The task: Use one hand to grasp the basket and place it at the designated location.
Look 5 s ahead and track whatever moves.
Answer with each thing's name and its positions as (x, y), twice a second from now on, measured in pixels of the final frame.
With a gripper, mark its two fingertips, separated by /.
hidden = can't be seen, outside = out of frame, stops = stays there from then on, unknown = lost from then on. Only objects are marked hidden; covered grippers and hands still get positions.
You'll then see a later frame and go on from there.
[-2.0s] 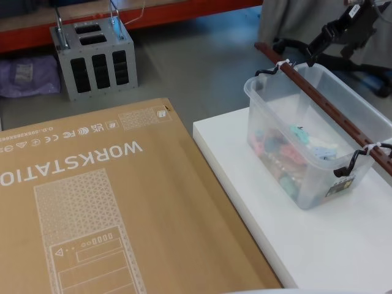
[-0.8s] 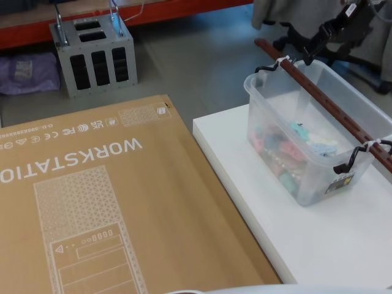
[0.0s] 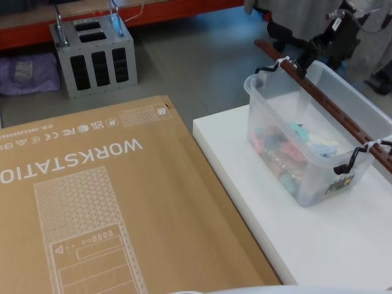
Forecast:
black two-finger gripper: (300, 76)/(334, 67) (295, 88)/(328, 78) (292, 96)/(325, 86) (294, 106)/(327, 96) (299, 112)/(332, 103) (300, 111)/(333, 102) (296, 115)/(329, 105) (296, 125)/(328, 115) (296, 127)/(329, 117) (299, 126)/(326, 118) (304, 124)/(322, 118)

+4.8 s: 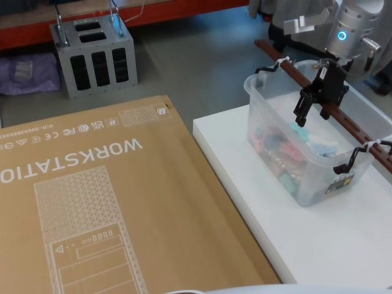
clear plastic basket with brown rod handle: (318, 131) (318, 131) (318, 131) (318, 129) (319, 120) (319, 114) (317, 106) (315, 97) (314, 90) (310, 87) (307, 85)
black two-finger gripper: (301, 125)/(325, 118) (309, 122)/(319, 119) (313, 122)/(319, 119) (317, 119)/(321, 117) (319, 110)/(323, 108) (319, 102)/(323, 101) (318, 94)/(322, 93) (317, 87)/(322, 85) (317, 80)/(321, 78) (313, 77)/(317, 75) (309, 74)/(313, 73)

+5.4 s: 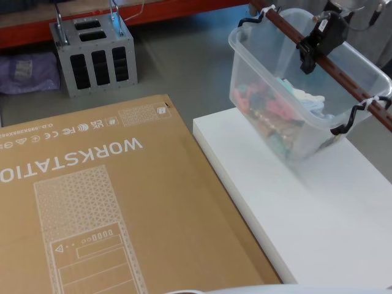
clear plastic basket with brown rod handle: (304, 83) (298, 86) (288, 83) (270, 88) (255, 94) (245, 95) (233, 97) (212, 105) (202, 108) (193, 118) (182, 131)
black two-finger gripper: (306, 72)/(311, 70) (300, 72)/(303, 70) (293, 73)/(296, 71) (274, 75)/(277, 72) (259, 78)/(262, 75) (250, 80)/(253, 78) (238, 84)/(241, 81) (219, 91)/(221, 88) (210, 94)/(212, 90) (200, 103)/(202, 99) (189, 116)/(190, 112)

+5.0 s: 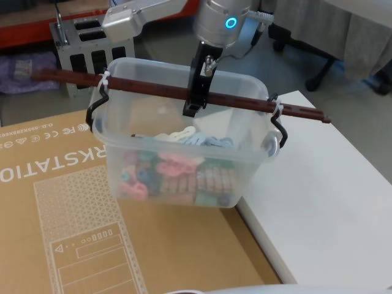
clear plastic basket with brown rod handle: (182, 131) (173, 143) (166, 153) (158, 165) (152, 175) (147, 181) (144, 188) (142, 196) (141, 206) (140, 216) (143, 216)
black two-finger gripper: (189, 116)/(190, 112) (177, 128)/(178, 124) (169, 137)/(170, 133) (160, 147)/(161, 143) (154, 156)/(153, 152) (149, 164)/(149, 160) (147, 172)/(146, 168) (144, 181)/(144, 176) (143, 192)/(142, 187) (143, 203)/(141, 199) (145, 204)/(144, 200)

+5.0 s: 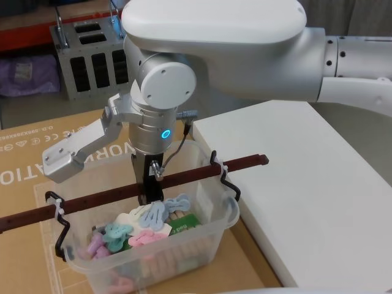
black two-finger gripper: (145, 204)/(144, 200) (147, 204)/(146, 200) (148, 205)/(147, 201) (148, 206)/(147, 202) (148, 208)/(146, 203) (146, 207)/(145, 203) (145, 207)/(144, 203) (148, 215)/(142, 194) (152, 223)/(140, 186) (153, 226)/(139, 182) (152, 221)/(139, 179)

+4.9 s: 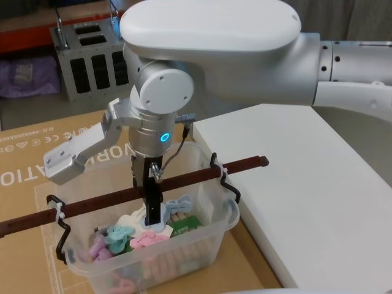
black two-finger gripper: (153, 224)/(139, 181) (151, 212)/(137, 170) (150, 201)/(136, 159) (150, 192)/(136, 151) (153, 188)/(139, 146) (156, 184)/(143, 141) (156, 189)/(142, 146) (156, 196)/(142, 154) (159, 202)/(144, 159) (161, 210)/(146, 169) (162, 214)/(147, 174)

